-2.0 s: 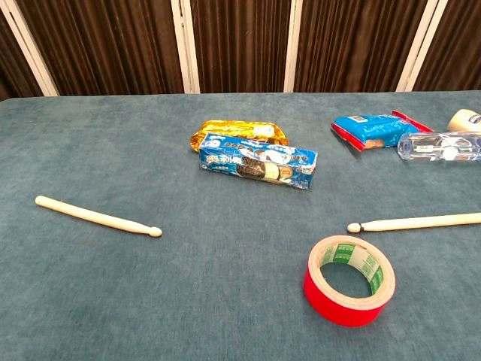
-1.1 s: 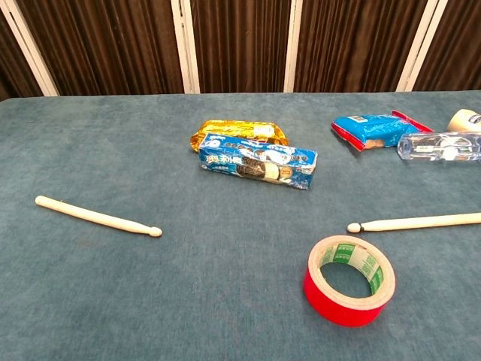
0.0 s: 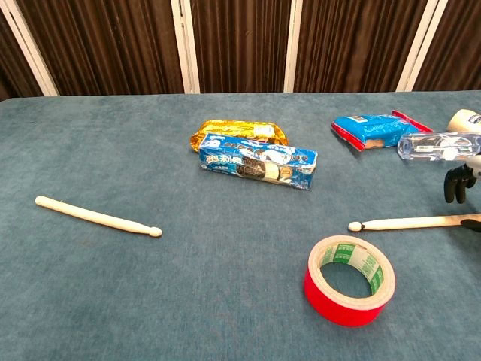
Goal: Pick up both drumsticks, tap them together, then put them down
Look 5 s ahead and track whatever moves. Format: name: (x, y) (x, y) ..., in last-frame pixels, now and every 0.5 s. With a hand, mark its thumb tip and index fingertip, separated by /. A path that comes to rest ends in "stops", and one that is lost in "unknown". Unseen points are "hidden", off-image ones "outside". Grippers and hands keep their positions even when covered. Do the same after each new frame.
right robot hand: (462, 223)/(449, 201) (460, 229)/(449, 211) (450, 228)/(447, 215) (448, 227)/(444, 216) (449, 230)/(446, 217) (449, 230)/(447, 217) (449, 227)/(442, 214) (449, 227)/(440, 215) (449, 229)/(443, 217) (447, 230)/(443, 218) (443, 229)/(440, 216)

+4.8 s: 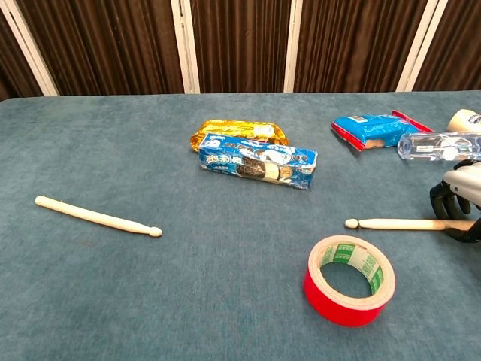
wooden drumstick with black ring: (416, 224) (412, 217) (408, 208) (406, 163) (405, 101) (406, 85) (410, 88) (414, 90) stops
left robot hand: outside outside outside outside outside (0, 192)/(29, 167) (14, 203)/(38, 181) (39, 212)/(55, 197) (54, 217)/(64, 205) (56, 221)/(64, 210) (55, 221)/(64, 211)
right robot hand: (445, 231)/(442, 218) (441, 225)/(438, 212) (434, 218)/(431, 205) (431, 178)/(427, 164) (434, 122)/(431, 108) (435, 108)/(433, 92) (441, 110)/(439, 95) (448, 114)/(446, 98) (451, 115)/(449, 100) stops

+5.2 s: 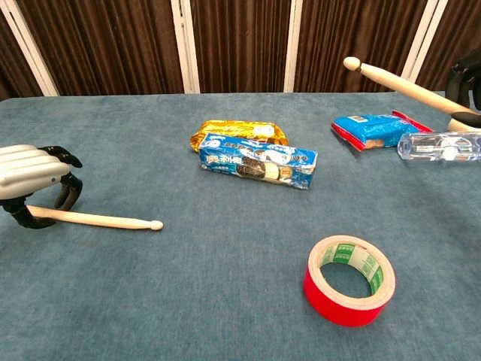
wooden drumstick with black ring: (417, 92) (417, 93) (418, 94) (419, 93) (421, 91) (422, 88) (421, 87) (420, 86) (420, 86) (415, 82) (375, 72)
plain wooden drumstick: (92, 220) (93, 220) (91, 221) (88, 223) (86, 225) (86, 225) (89, 216) (88, 190) (92, 148) (115, 105) (145, 99)
left robot hand: (54, 221)/(64, 210) (56, 221)/(63, 211) (55, 222)/(60, 212) (53, 223)/(56, 213) (52, 225)/(54, 214) (51, 224)/(54, 213) (52, 216)/(55, 206) (54, 196)/(57, 184) (59, 164)/(59, 150) (88, 131)/(85, 118) (118, 129)/(114, 115)
right robot hand: (452, 115)/(450, 100) (452, 116)/(450, 101) (453, 116)/(451, 102) (456, 116)/(454, 102) (459, 115)/(457, 100) (460, 113)/(459, 99) (461, 111)/(459, 97) (459, 109)/(458, 95) (457, 108)/(456, 94) (446, 102)/(446, 88) (397, 87)/(398, 75)

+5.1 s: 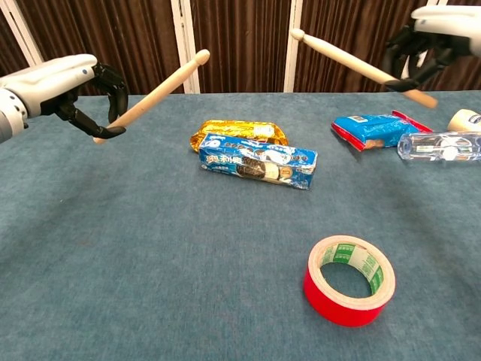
wooden drumstick with black ring: (365, 69) (316, 62) (315, 35) (318, 17) (314, 22) (316, 14) (320, 11) (314, 8) (312, 9) stops
plain wooden drumstick: (152, 99) (156, 89) (159, 82) (173, 78) (197, 53) (224, 50) (224, 29) (235, 34) (241, 34) (242, 33) (246, 35)
left robot hand: (124, 130)/(120, 116) (130, 123)/(125, 110) (134, 119)/(129, 105) (147, 119)/(143, 105) (174, 98)/(168, 83) (202, 94)/(195, 80) (204, 68)/(198, 53) (215, 73)/(209, 59) (221, 73)/(215, 59) (222, 72)/(216, 58) (226, 74)/(219, 60)
right robot hand: (386, 84)/(387, 72) (337, 77)/(339, 66) (335, 53)/(337, 39) (334, 32)/(336, 17) (331, 38)/(334, 23) (333, 29)/(335, 16) (337, 27)/(339, 13) (330, 23)/(332, 9) (326, 23)/(329, 9) stops

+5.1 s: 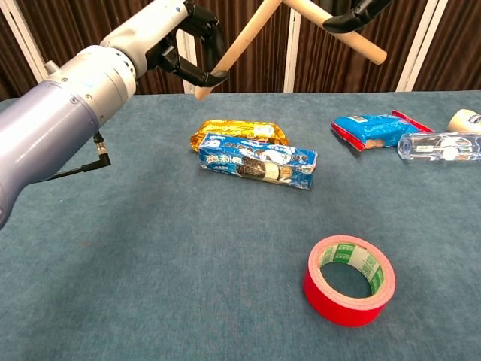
wooden drumstick with black ring: (311, 11) (343, 44) (384, 121) (407, 174) (416, 198) (422, 196) (428, 209) (432, 208) stops
plain wooden drumstick: (247, 35) (183, 35) (99, 97) (79, 156) (98, 186) (100, 196) (106, 195) (106, 197) (104, 202) stops
left robot hand: (227, 74)/(220, 60) (153, 74)/(148, 58) (63, 122)/(63, 107) (42, 171)/(45, 157) (59, 199)/(62, 185) (60, 207)/(64, 194) (66, 205)/(70, 193) (61, 206)/(71, 194) (45, 199)/(75, 172) (0, 150)/(30, 119) outside
right robot hand: (325, 25)/(328, 11) (367, 60)/(366, 45) (409, 134)/(404, 119) (432, 181)/(425, 168) (443, 203)/(437, 191) (455, 202)/(449, 190) (463, 218)/(458, 205) (473, 218)/(464, 205) (479, 204)/(469, 186) (479, 143)/(467, 111) outside

